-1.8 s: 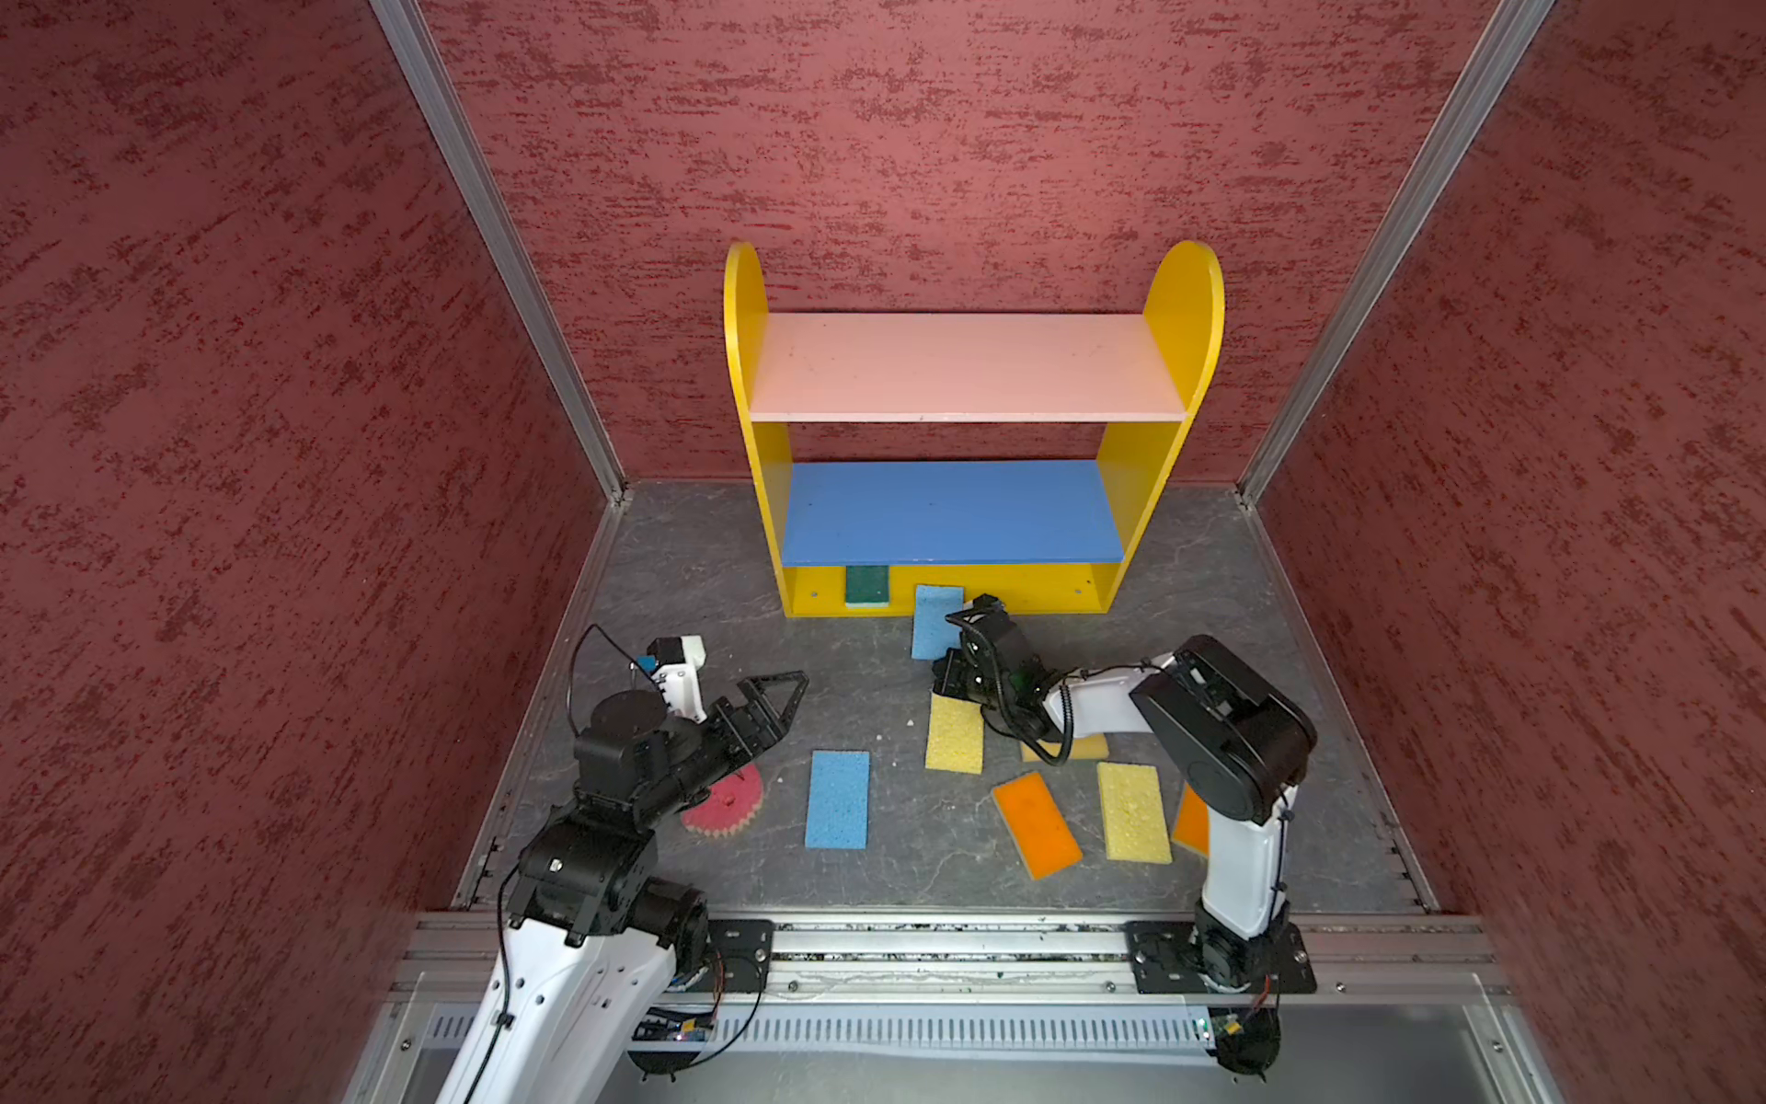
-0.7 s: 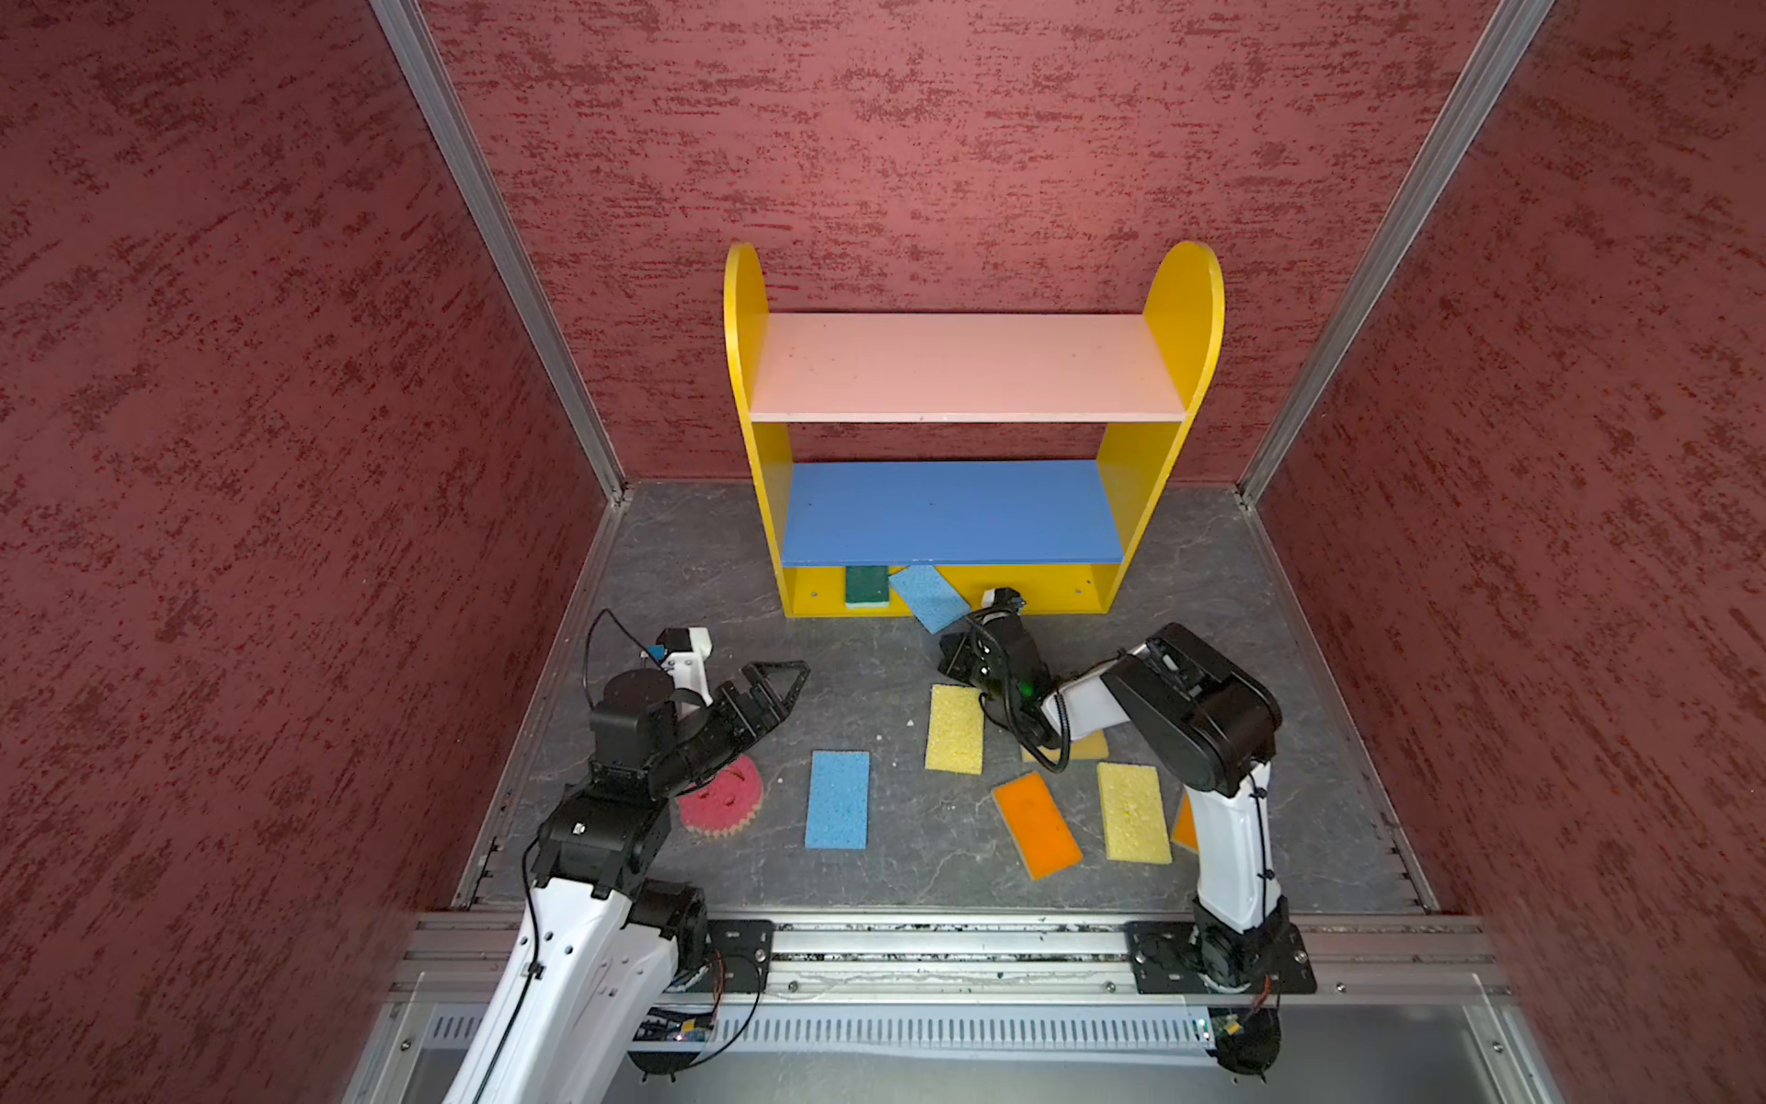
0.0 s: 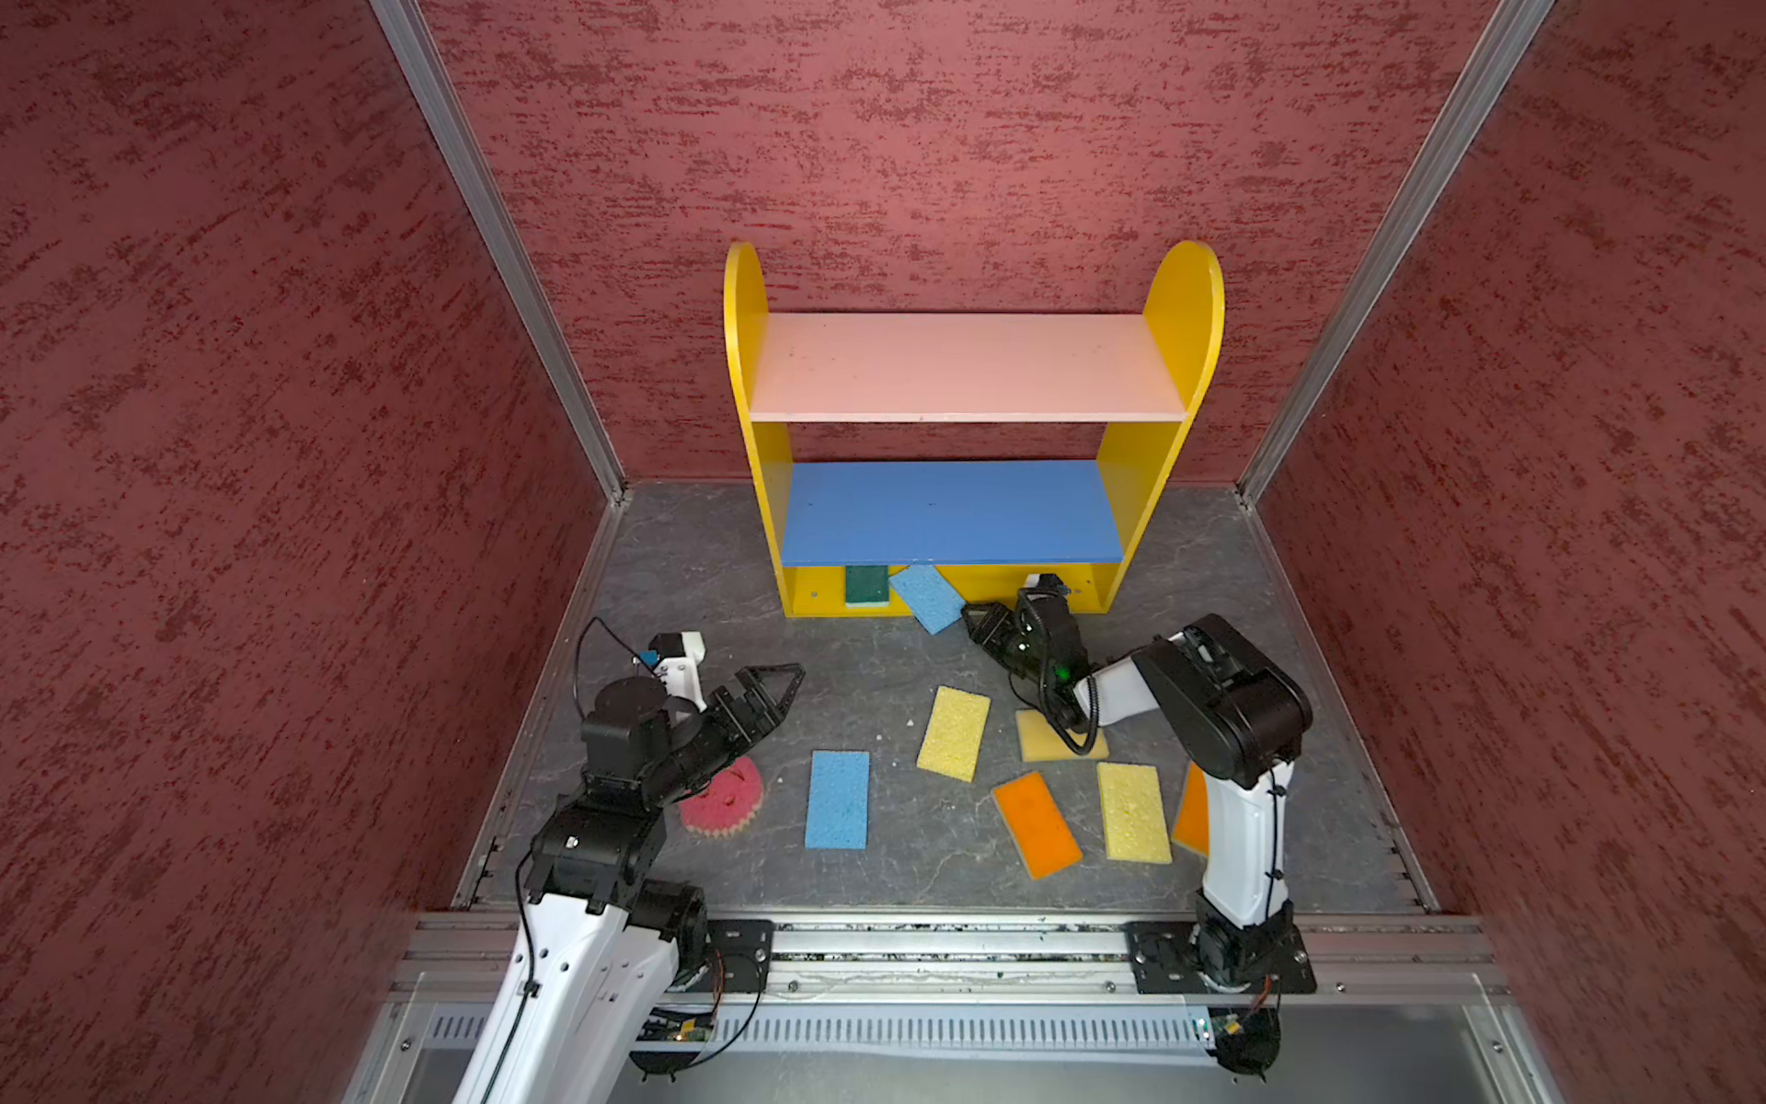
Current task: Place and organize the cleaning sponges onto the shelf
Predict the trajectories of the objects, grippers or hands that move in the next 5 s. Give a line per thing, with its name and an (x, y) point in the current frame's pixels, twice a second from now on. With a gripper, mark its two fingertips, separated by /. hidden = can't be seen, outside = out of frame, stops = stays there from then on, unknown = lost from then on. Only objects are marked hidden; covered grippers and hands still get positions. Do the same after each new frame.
robot's right gripper: (964, 609)/(981, 624) (952, 605)/(960, 616) (964, 616)/(964, 616) (984, 615)/(984, 615) (964, 601)/(964, 601) (960, 604)/(961, 607) (957, 600)/(962, 621) (960, 635)/(960, 635) (942, 609)/(942, 609) (945, 608)/(945, 608) (961, 624)/(961, 624)

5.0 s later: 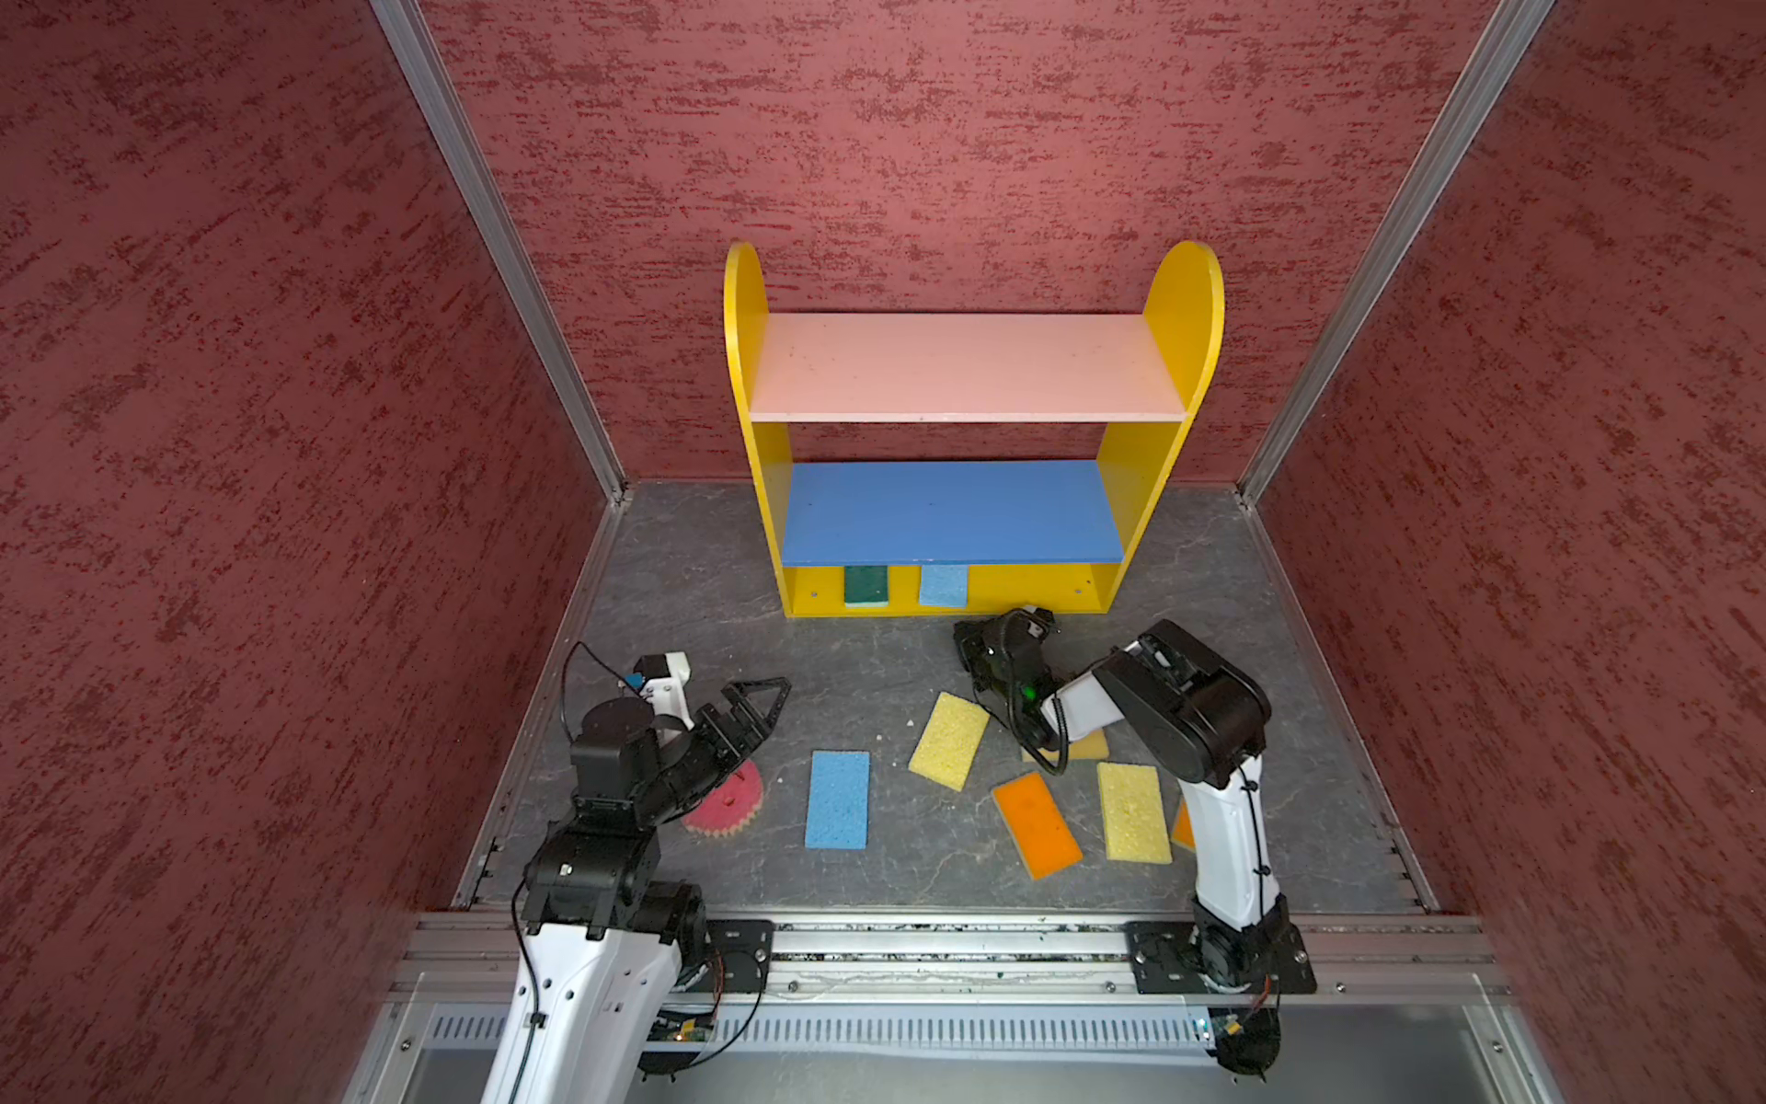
robot's left gripper: (752, 722)/(787, 684) (754, 725)/(788, 685) (756, 726)/(789, 685) (755, 725)/(788, 685) (756, 730)/(789, 689) (756, 729)/(789, 688) (763, 732)/(796, 692) (776, 780)/(825, 747) (775, 820)/(837, 791) (804, 815)/(829, 802) (811, 780)/(813, 779)
robot's right gripper: (961, 624)/(961, 624) (994, 627)/(994, 627) (971, 626)/(971, 626) (959, 624)/(959, 624) (963, 604)/(963, 604) (967, 602)/(967, 602) (995, 584)/(995, 584) (1018, 634)/(1036, 645) (1015, 660)/(1041, 673) stops

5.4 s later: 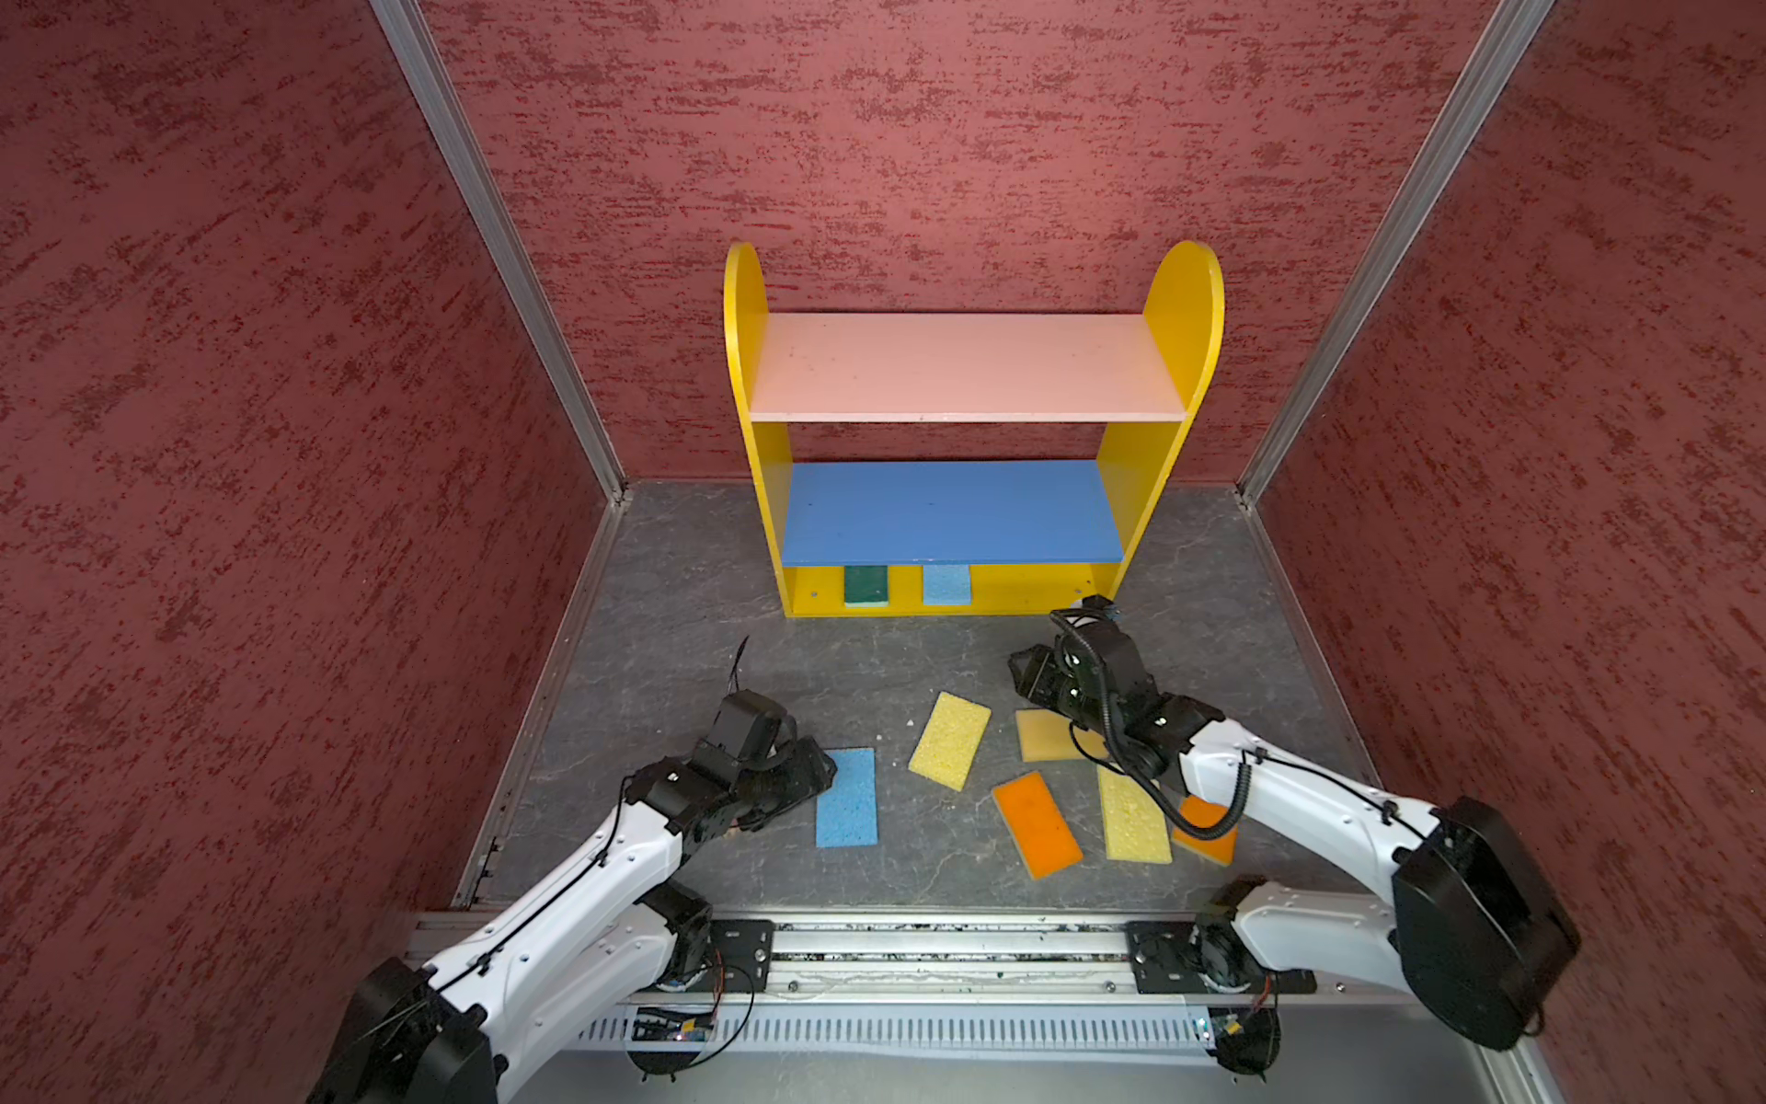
blue sponge: (844, 795) (851, 791) (860, 731) (869, 683) (868, 674) (906, 654) (1002, 651) (1030, 634) (1034, 620) stops
robot's left gripper: (792, 794)/(835, 768) (819, 794)/(835, 785) (833, 750)/(835, 749) (845, 675)/(847, 674) (845, 674)/(846, 673) (810, 691)/(857, 660) (775, 695)/(823, 658) (769, 703)/(817, 664) (769, 706)/(817, 666) (770, 712)/(817, 670) (768, 733)/(814, 689)
robot's right gripper: (1009, 661)/(1034, 671) (1010, 660)/(1034, 671) (1010, 656)/(1037, 666) (921, 675)/(953, 674) (879, 702)/(895, 700) (902, 687)/(902, 687) (1021, 663)/(1021, 663) (1037, 640)/(1037, 640) (1047, 630)/(1065, 631) (1062, 657)/(1069, 659) (1045, 675)/(1045, 675)

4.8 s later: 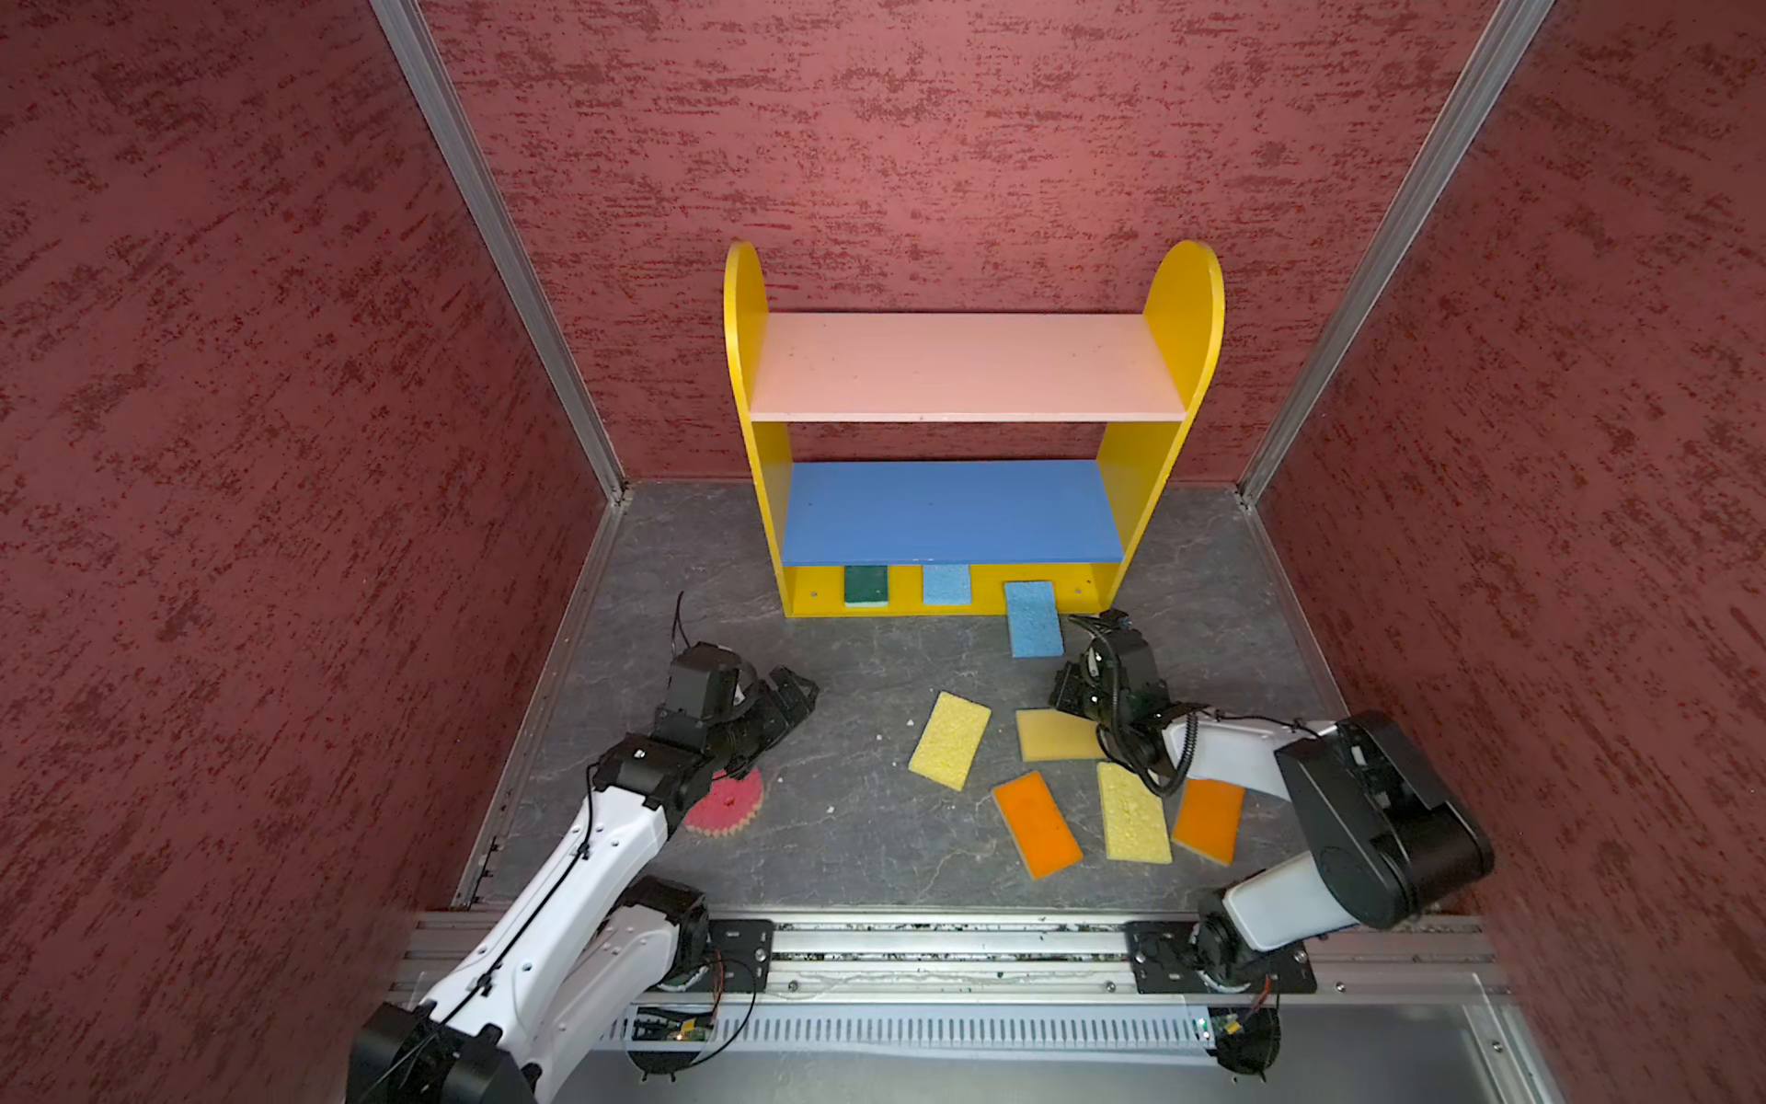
blue sponge: (1032, 618) (1032, 615) (1029, 596) (1026, 590) (1024, 588) stops
robot's right gripper: (1055, 677)/(1055, 677) (1031, 653)/(1031, 653) (1033, 634)/(1033, 634) (1040, 627)/(1040, 627) (1023, 626)/(1023, 626) (1016, 615)/(1016, 615) stops

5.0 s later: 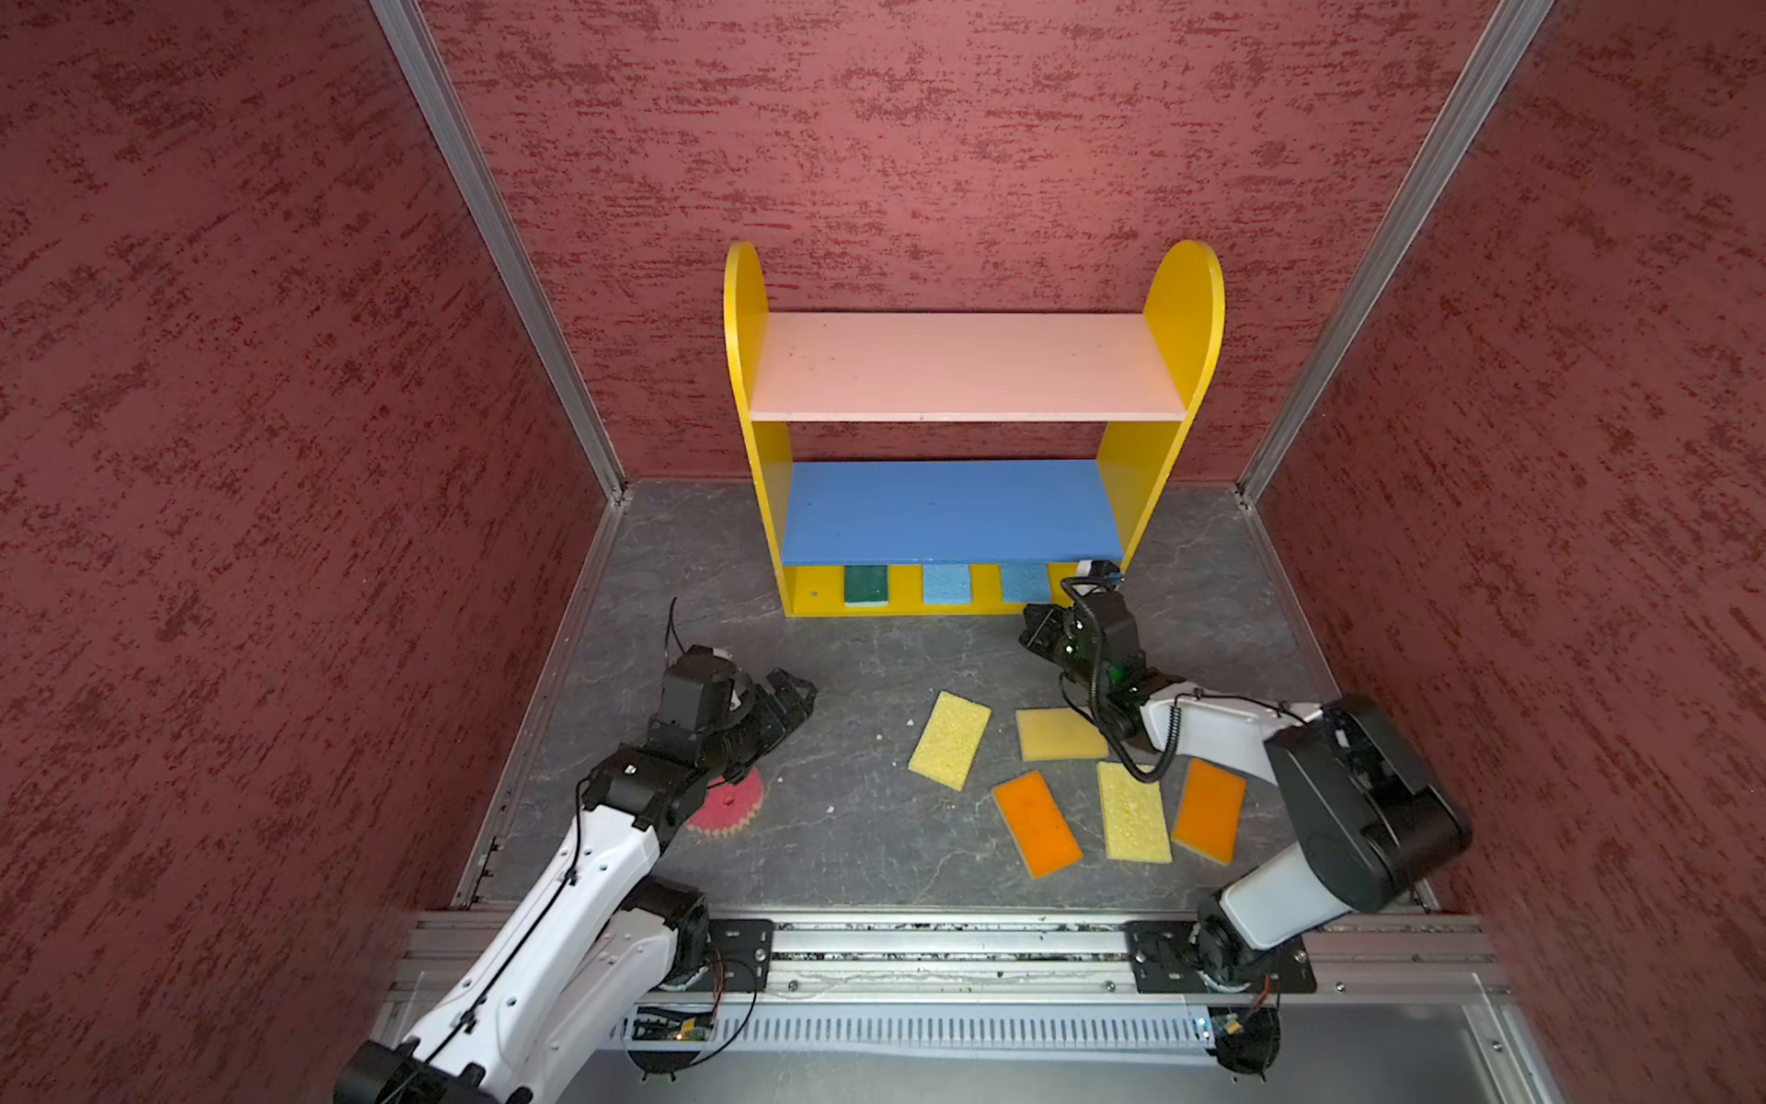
yellow sponge: (949, 740) (949, 740) (946, 740) (922, 739) (861, 744) (816, 759) (821, 755) (844, 703) (865, 624) (857, 558) (855, 526)
robot's left gripper: (767, 735)/(814, 690) (739, 721)/(792, 678) (848, 759)/(902, 730) (883, 752)/(934, 723) (832, 772)/(881, 734) (789, 796)/(834, 751) (790, 798)/(838, 753) (796, 755)/(843, 710) (809, 690)/(851, 649) (754, 680)/(789, 634) (752, 696)/(785, 648)
robot's right gripper: (1026, 610)/(1027, 610) (1007, 668)/(1046, 674) (960, 747)/(995, 748) (932, 742)/(935, 742) (872, 739)/(872, 739) (836, 751)/(836, 751) (838, 745)/(838, 745) (859, 700)/(859, 700) (888, 631)/(888, 631) (878, 540)/(878, 540) (879, 512)/(879, 512)

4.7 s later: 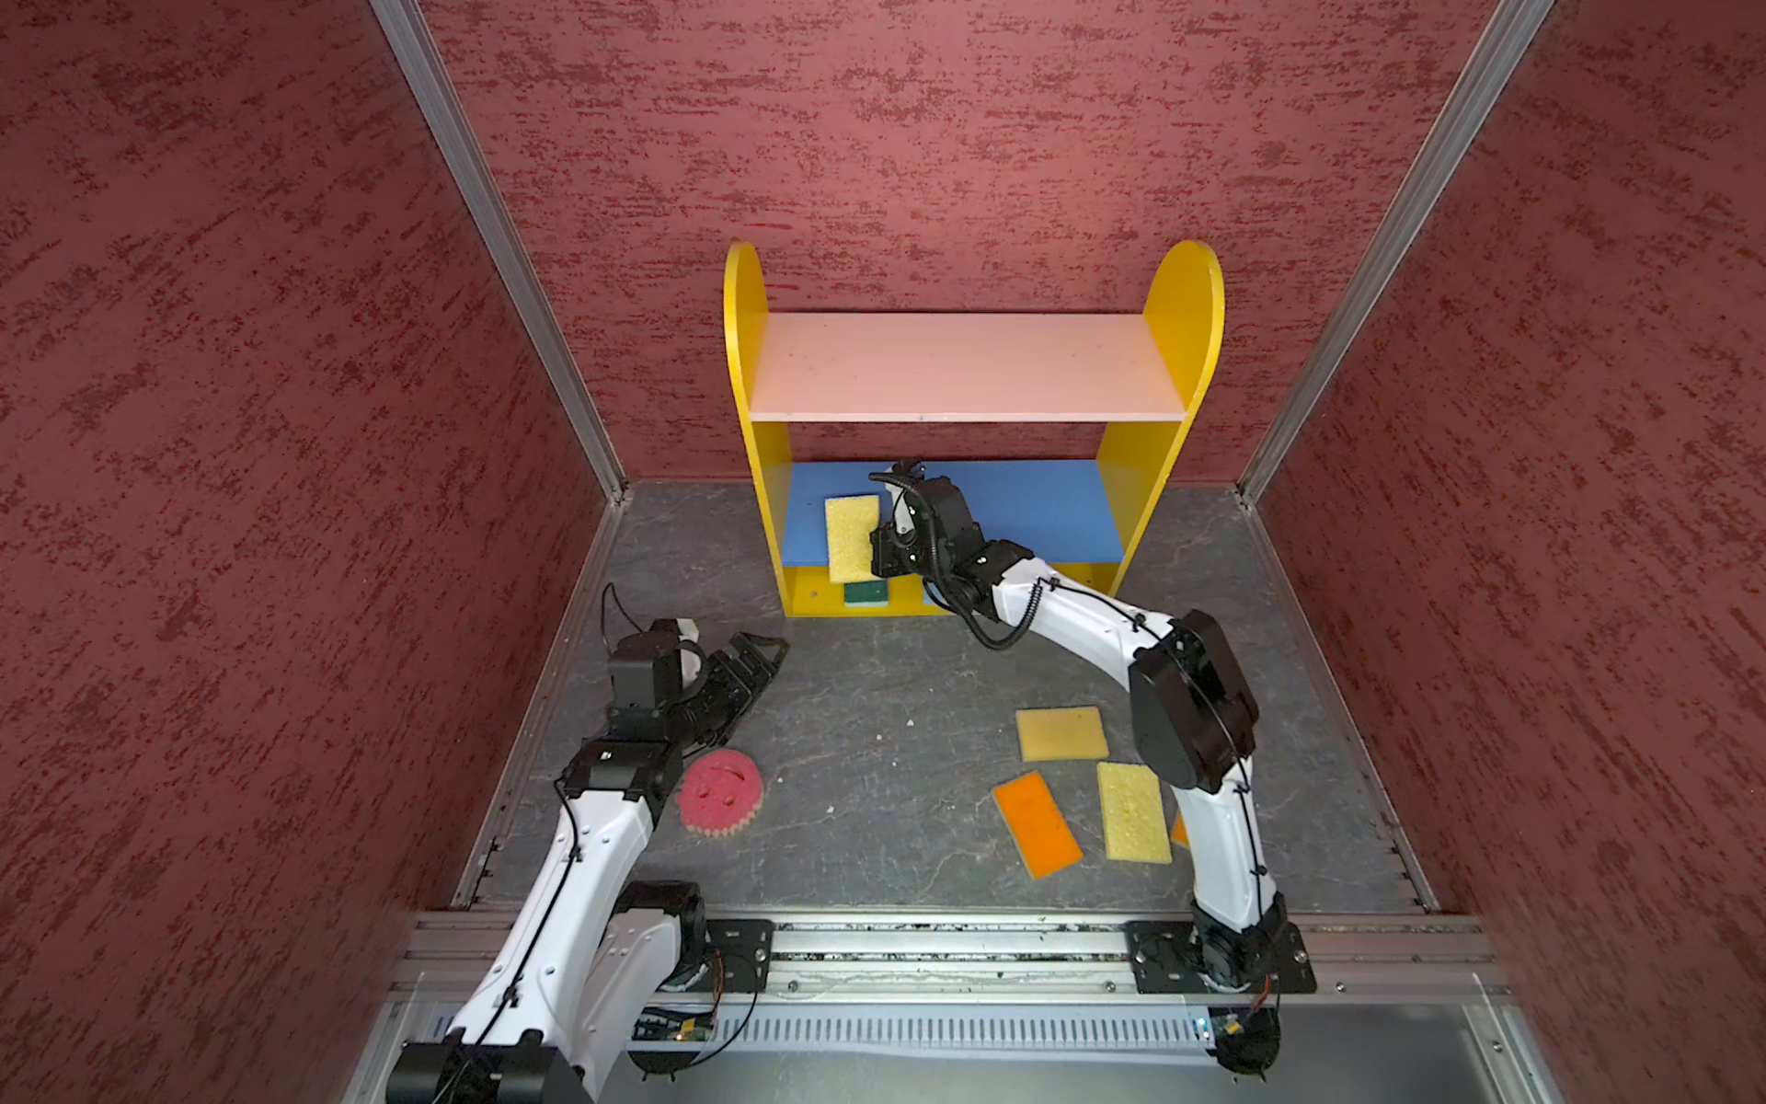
robot's left gripper: (751, 692)/(785, 645) (752, 697)/(786, 649) (754, 699)/(787, 650) (754, 700)/(787, 652) (754, 700)/(787, 652) (754, 700)/(787, 652) (755, 704)/(787, 655) (755, 707)/(788, 657) (756, 707)/(789, 658) (822, 694)/(870, 660) (916, 731)/(973, 714)
robot's right gripper: (876, 534)/(876, 534) (880, 509)/(880, 509) (879, 511)/(880, 511) (877, 511)/(884, 511) (874, 515)/(892, 513) (881, 519)/(881, 519) (866, 555)/(866, 555) (870, 552)/(870, 552) (876, 553)/(876, 553) (979, 644)/(1012, 646) (1057, 708)/(1099, 722)

